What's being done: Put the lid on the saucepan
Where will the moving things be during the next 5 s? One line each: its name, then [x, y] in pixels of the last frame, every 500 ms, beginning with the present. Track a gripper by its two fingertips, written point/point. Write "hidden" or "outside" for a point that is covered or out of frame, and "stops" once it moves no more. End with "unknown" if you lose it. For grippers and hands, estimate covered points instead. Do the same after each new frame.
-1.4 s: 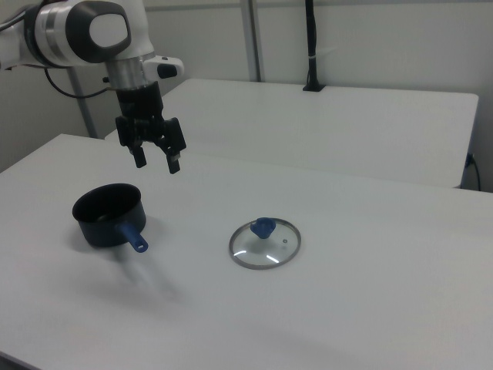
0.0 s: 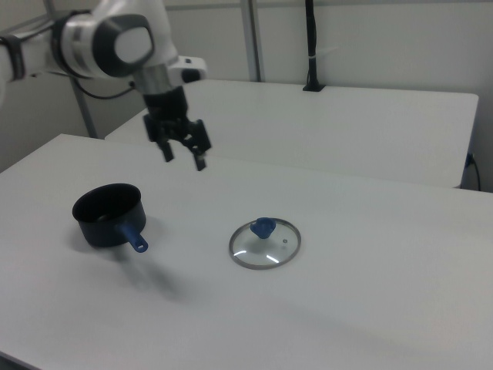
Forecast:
glass lid with blue knob: [265, 243] [265, 243] [265, 243] [266, 243] [267, 243] [268, 244] [266, 233] [263, 214] [260, 194] [211, 178] [160, 174]
gripper: [202, 168]/[172, 161] [243, 190]/[215, 181] [264, 211]/[237, 201] [275, 230]/[247, 221] [281, 233]/[254, 225] [277, 234]/[259, 228] [280, 227]/[262, 221] [288, 185]/[268, 179] [279, 182]/[259, 176] [220, 165]/[202, 160] [151, 160]/[135, 156]

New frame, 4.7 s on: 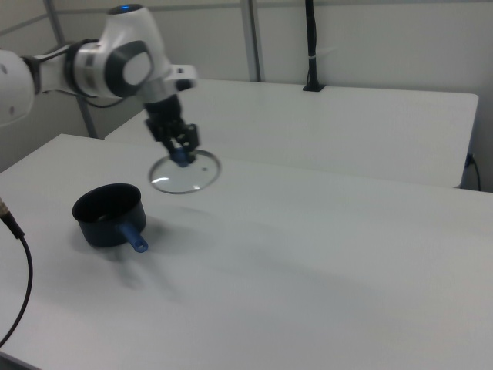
glass lid with blue knob: [184, 171] [142, 175] [113, 180] [110, 187] [106, 194] [106, 198] [108, 200] stops
gripper: [191, 161]/[175, 157] [136, 161]/[120, 158] [117, 172]/[102, 170] [114, 181]/[99, 180] [112, 183]/[97, 182] [109, 185]/[94, 185] [114, 191]/[99, 190] [115, 192]/[100, 191] [121, 185]/[97, 184] [130, 155]/[103, 151] [180, 158]/[151, 152]

